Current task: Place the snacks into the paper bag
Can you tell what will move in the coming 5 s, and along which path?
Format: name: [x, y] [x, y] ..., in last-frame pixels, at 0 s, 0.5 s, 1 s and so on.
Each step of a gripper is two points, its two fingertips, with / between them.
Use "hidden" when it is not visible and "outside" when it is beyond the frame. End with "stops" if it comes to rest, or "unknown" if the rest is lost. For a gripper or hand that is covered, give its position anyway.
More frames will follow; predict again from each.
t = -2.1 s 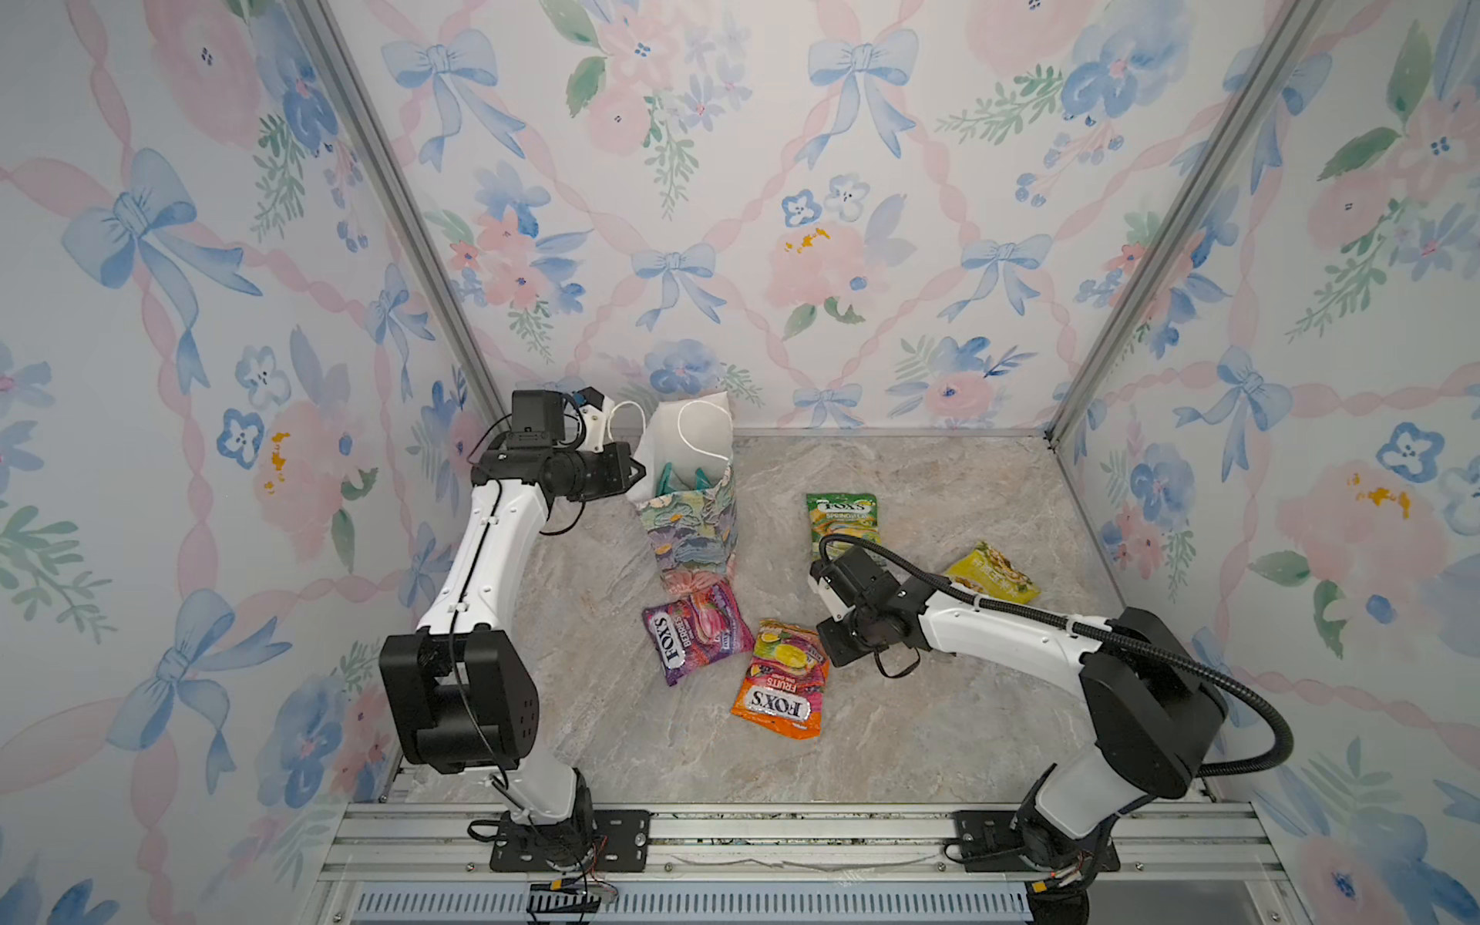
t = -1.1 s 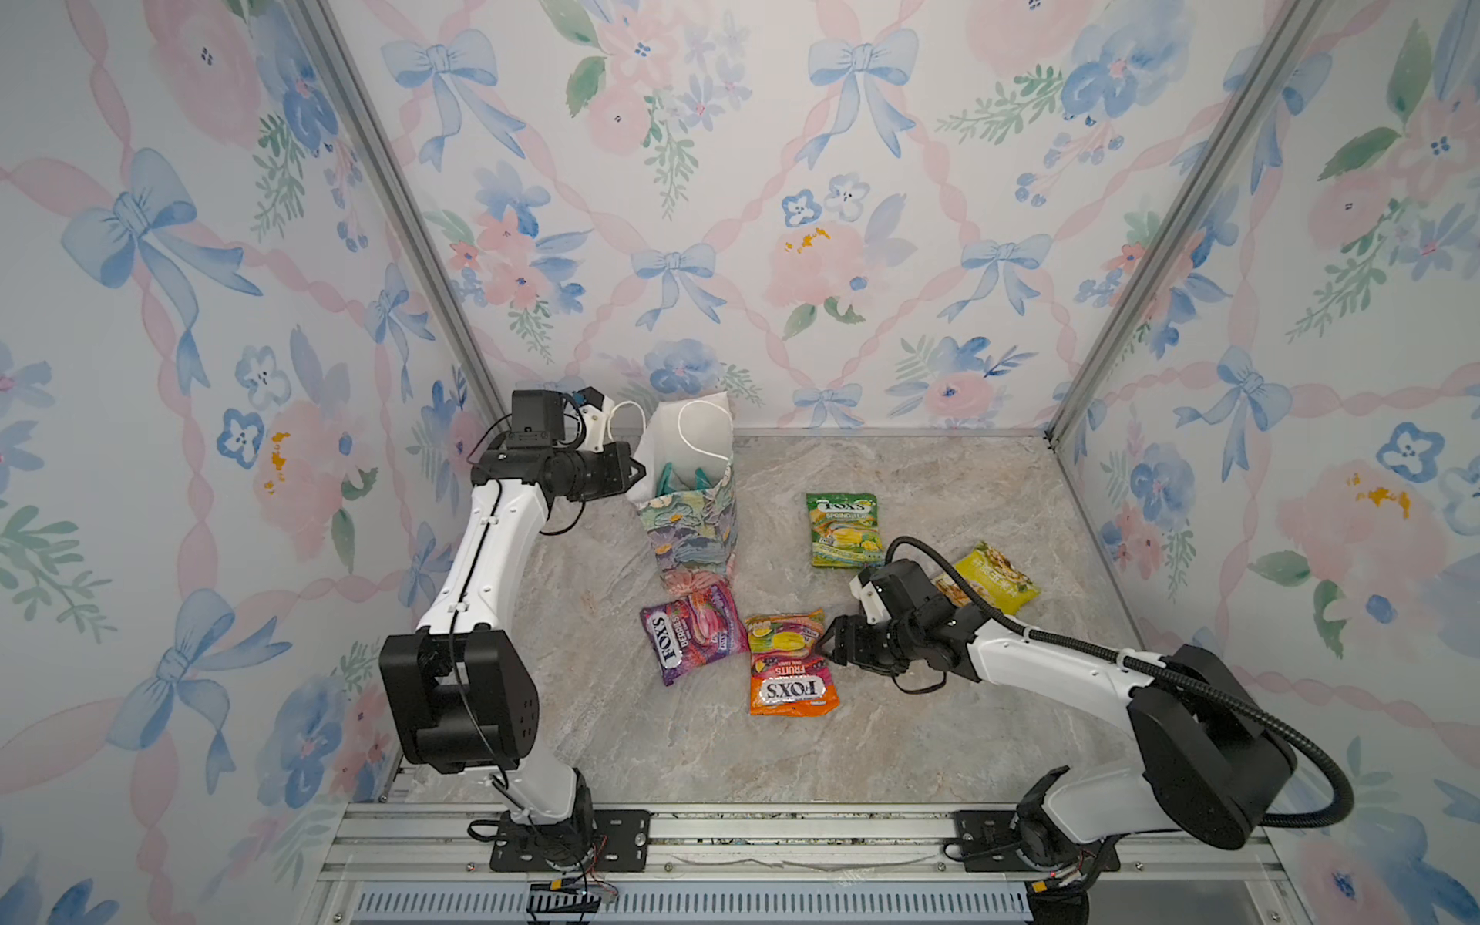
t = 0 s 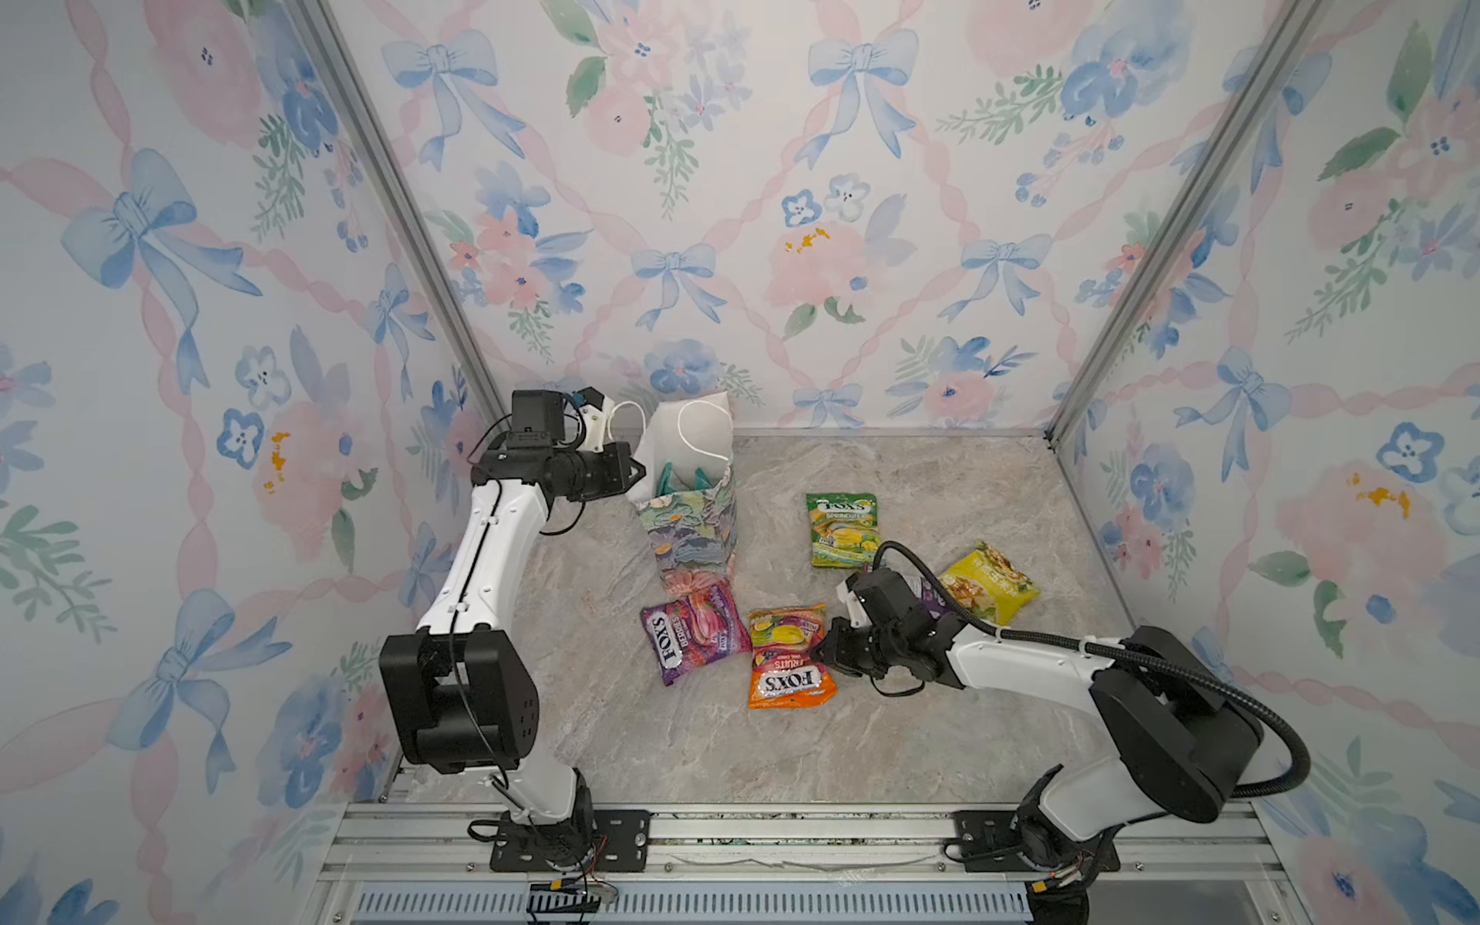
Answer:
orange Fox's candy packet: [791, 657] [812, 610] [761, 521] [688, 451] [667, 415] [674, 417] [681, 429] [678, 454] [687, 461] [684, 493] [687, 493]
right gripper: [812, 650]/[816, 657] [828, 601]/[832, 608] [777, 516]/[781, 523] [707, 449]/[712, 456] [682, 420]/[687, 427] [684, 428]/[688, 435] [686, 444]/[691, 449] [683, 465]/[687, 470] [691, 468]/[696, 475] [686, 435]/[706, 475] [780, 484]/[797, 521]

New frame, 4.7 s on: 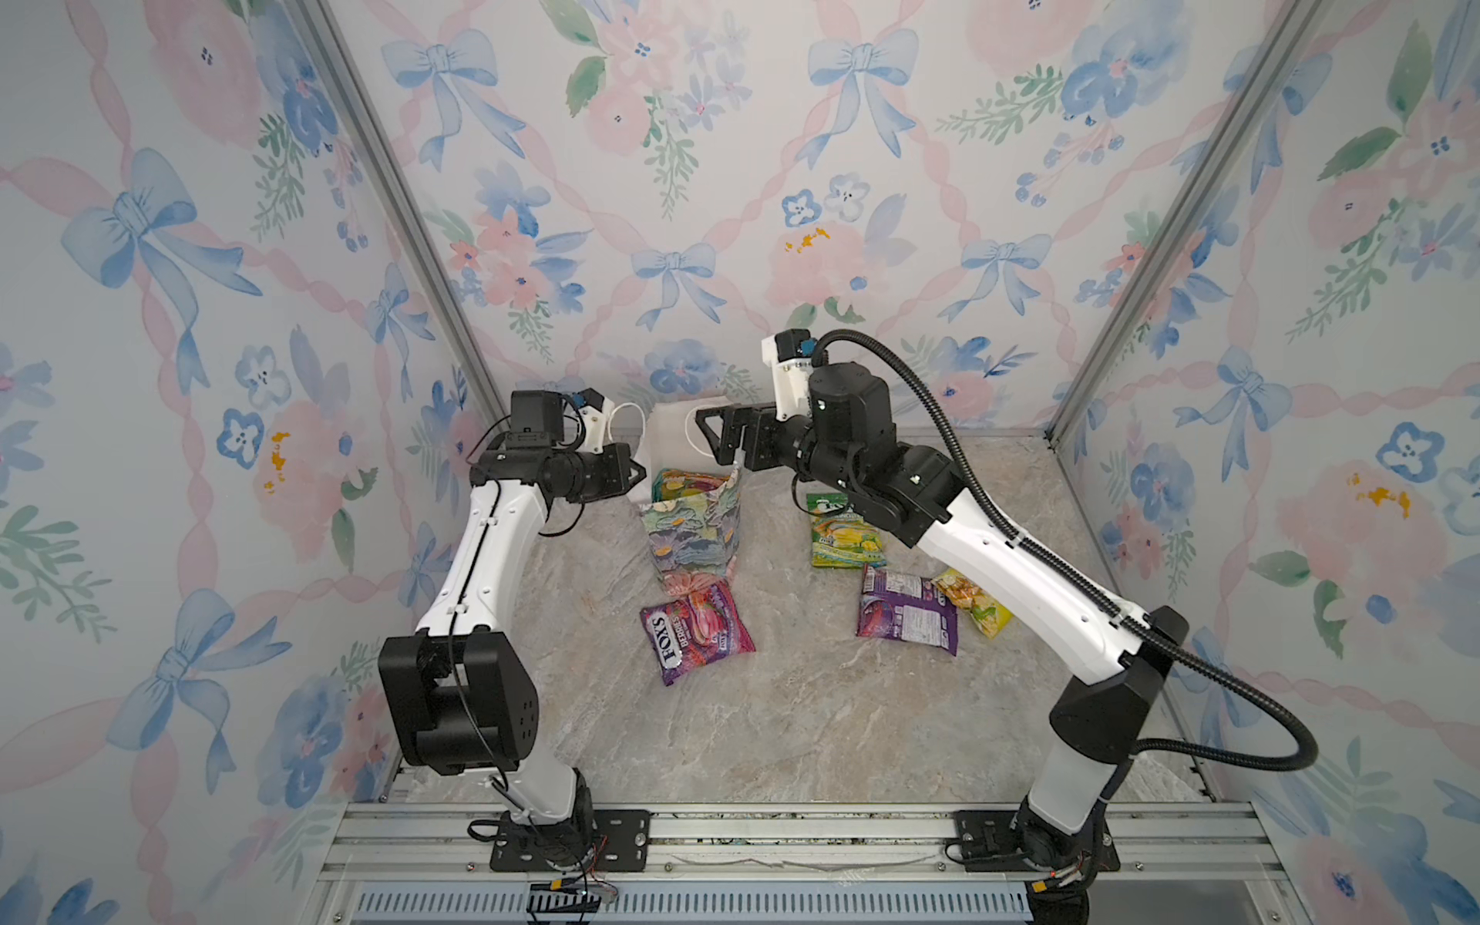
purple packet with white label: [906, 613] [906, 613] [906, 612] [899, 610] [876, 613] [855, 622] [858, 620] [845, 623] [835, 624] [829, 623] [813, 618]
right gripper: [696, 416]/[719, 460] [822, 517]/[836, 551] [898, 589]/[906, 615] [890, 611]/[897, 634] [854, 617]/[863, 639] [821, 606]/[834, 630] [861, 590]/[875, 610] [848, 603]/[862, 620] [842, 608]/[855, 626] [835, 607]/[845, 621] [823, 604]/[830, 614]

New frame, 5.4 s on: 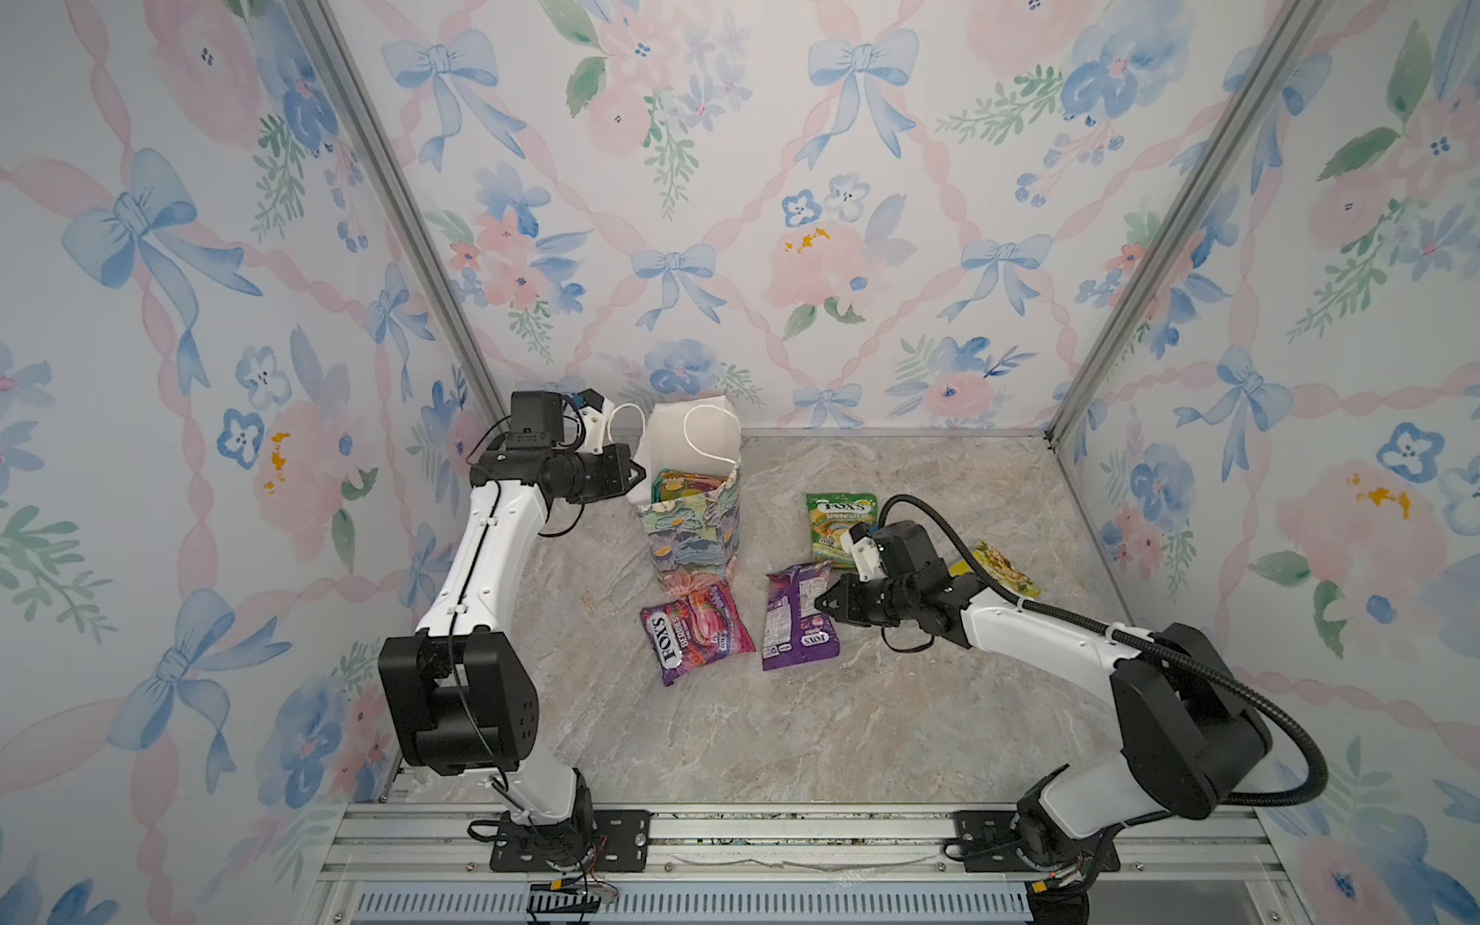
purple packet with white label: [800, 615] [795, 569] [780, 523] [727, 478] [683, 446] [688, 439] [702, 437] [701, 438] [693, 444] [686, 449] [680, 456]
right gripper: [814, 601]/[819, 608] [805, 558]/[810, 565] [788, 513]/[792, 520] [735, 468]/[740, 475] [684, 434]/[689, 441] [690, 422]/[695, 429] [699, 414]/[704, 421] [693, 419]/[698, 426] [685, 431]/[689, 438] [677, 442]/[681, 449] [671, 446]/[675, 453]

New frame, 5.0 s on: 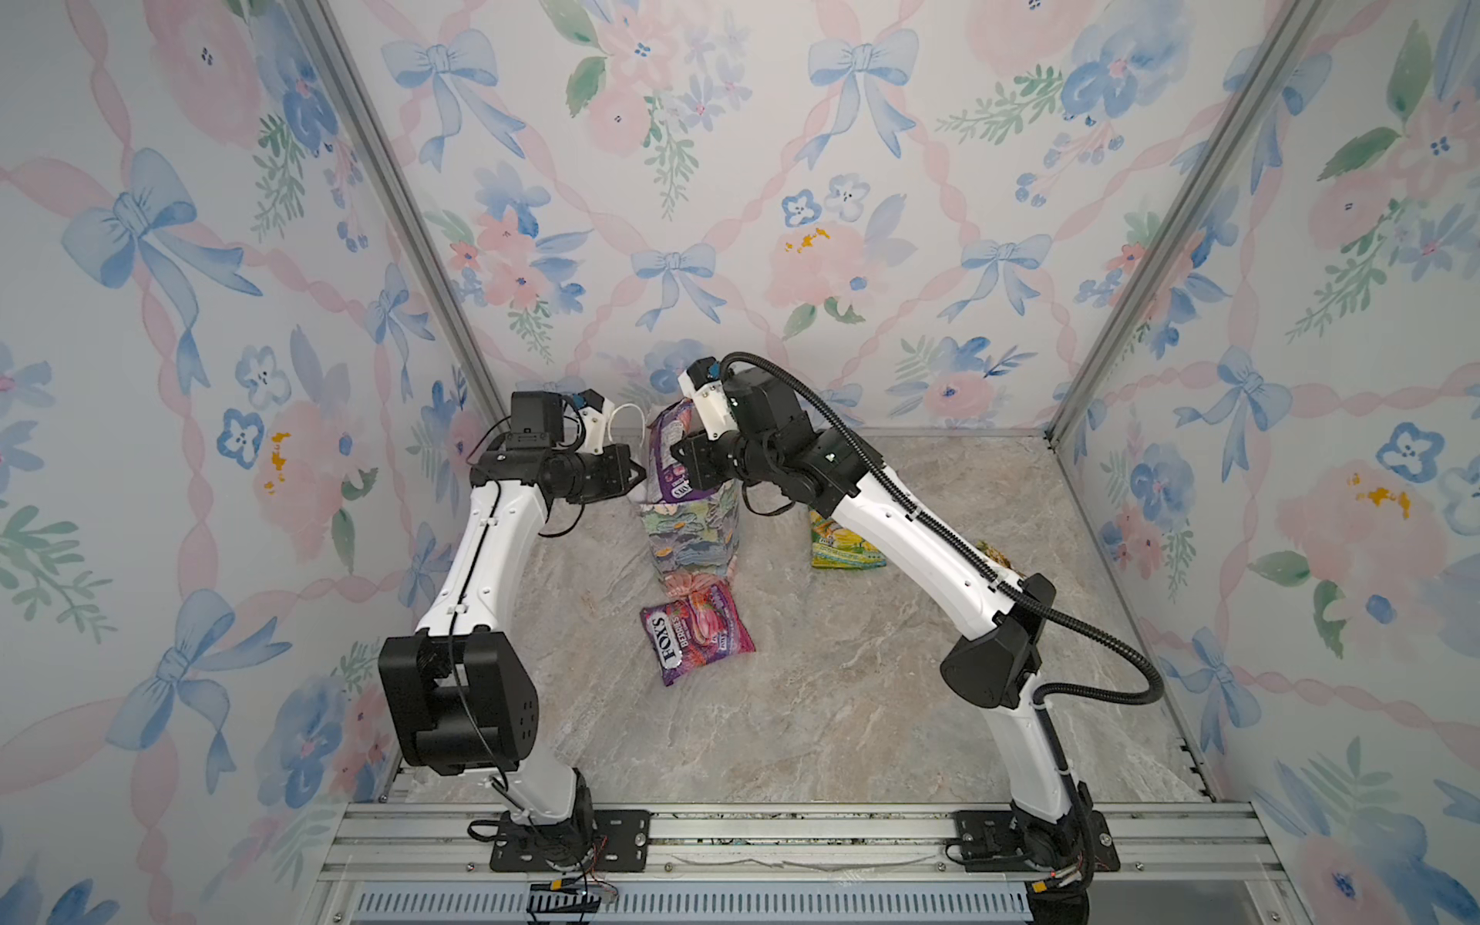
purple packet with white label: [680, 456] [696, 462] [698, 495] stops
right gripper: [671, 446]/[675, 453] [680, 442]/[684, 449] [671, 437]/[691, 472] [761, 550]/[789, 587] [813, 541]/[832, 567] [854, 532]/[865, 548] [845, 524]/[856, 537] [838, 530]/[848, 540] [843, 532]/[847, 539] [844, 536]/[849, 543] [846, 520]/[851, 527]

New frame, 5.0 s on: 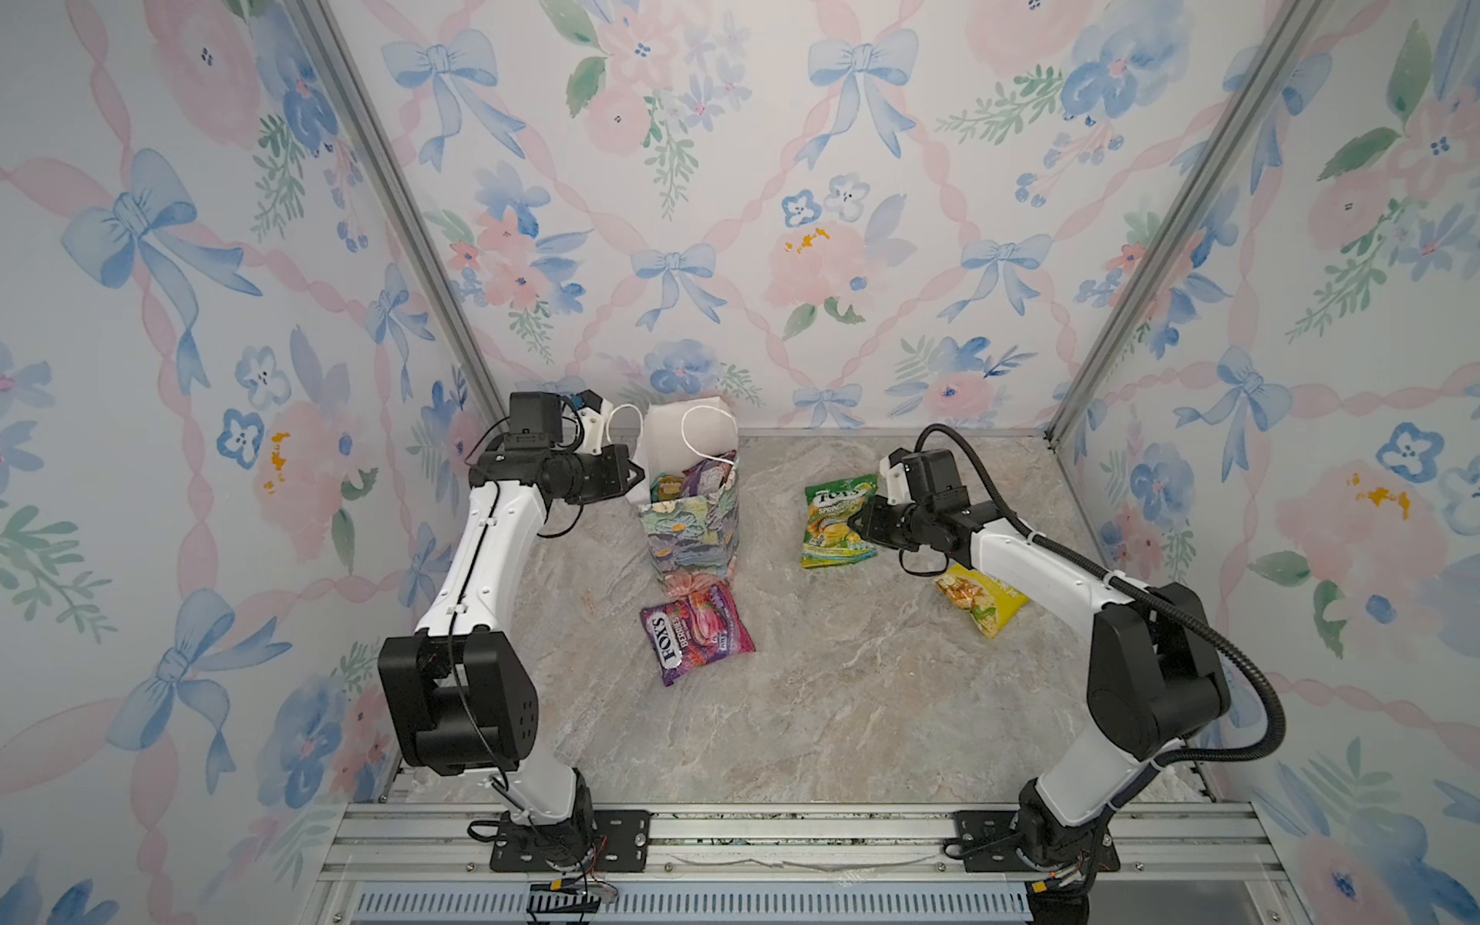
green Fox's candy packet: [839, 523] [820, 510] [779, 509] [708, 461] [677, 428] [675, 422] [672, 438] [675, 442] [690, 444] [690, 450] [681, 469]
right gripper: [846, 520]/[851, 527] [833, 513]/[838, 520] [798, 515]/[802, 521] [728, 470]/[733, 477] [693, 438]/[698, 445] [684, 440]/[688, 447] [669, 462]/[674, 469] [668, 467]/[673, 474] [685, 467]/[690, 474] [688, 468]/[693, 475] [679, 456]/[691, 481]

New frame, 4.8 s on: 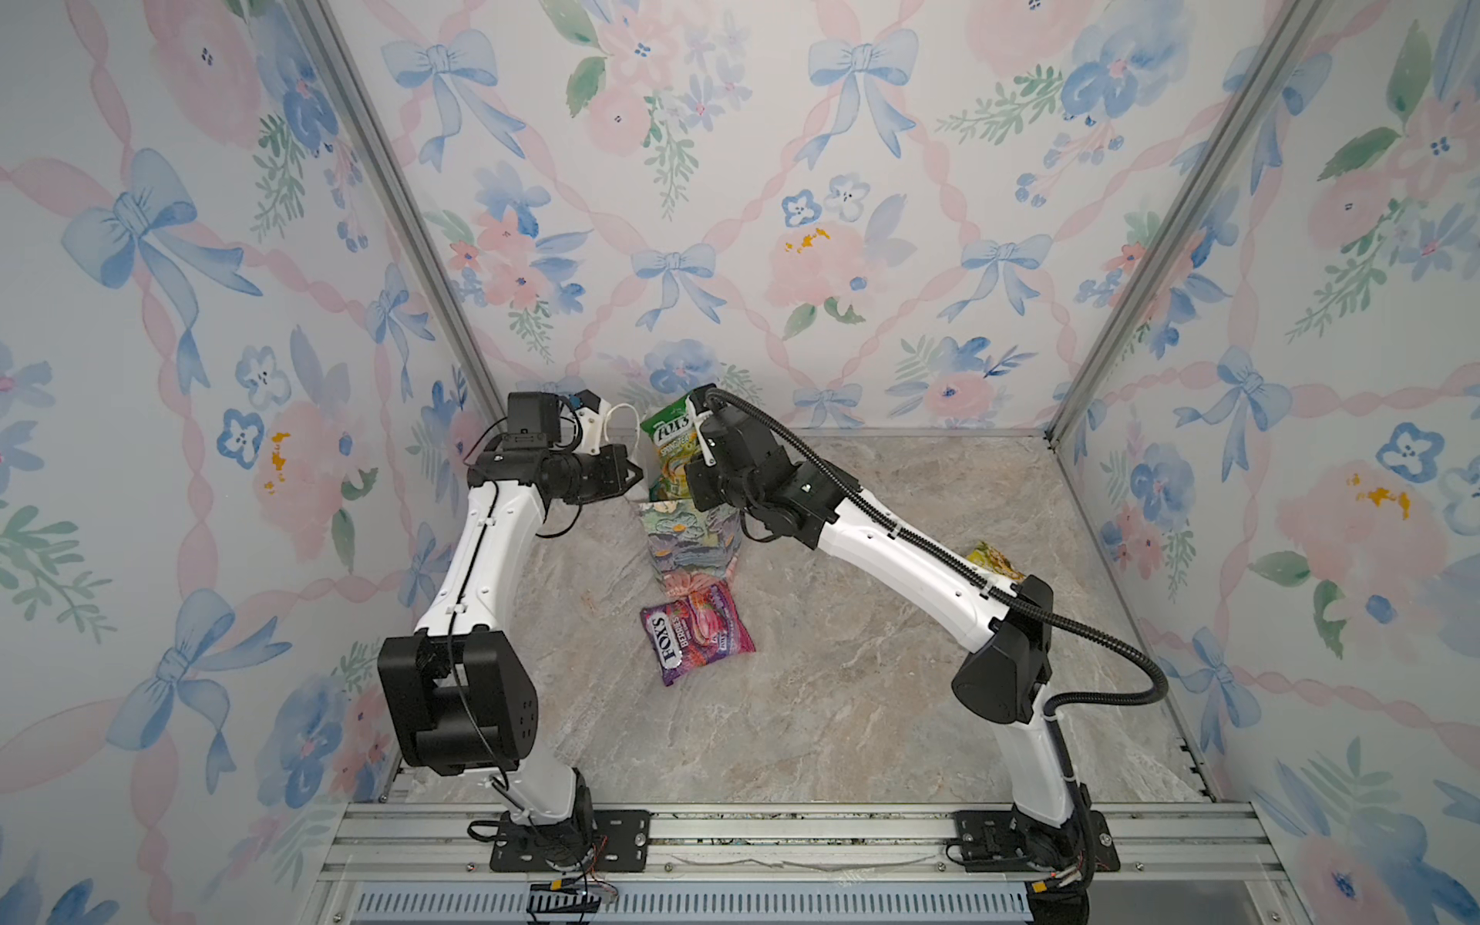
green Fox's candy packet: [684, 456] [678, 486] stops
pink and purple Fox's candy packet: [696, 631] [696, 631] [696, 631] [696, 631] [696, 631] [694, 631] [689, 634] [689, 634] [687, 636] [728, 641] [807, 615]
right gripper: [687, 469]/[691, 476] [682, 436]/[704, 483] [741, 480]/[764, 525] [755, 622]/[772, 659] [715, 636]/[728, 668] [721, 638]/[735, 671] [752, 622]/[768, 657] [710, 617]/[730, 652] [673, 624]/[694, 654] [712, 636]/[735, 668] [802, 599]/[821, 629]

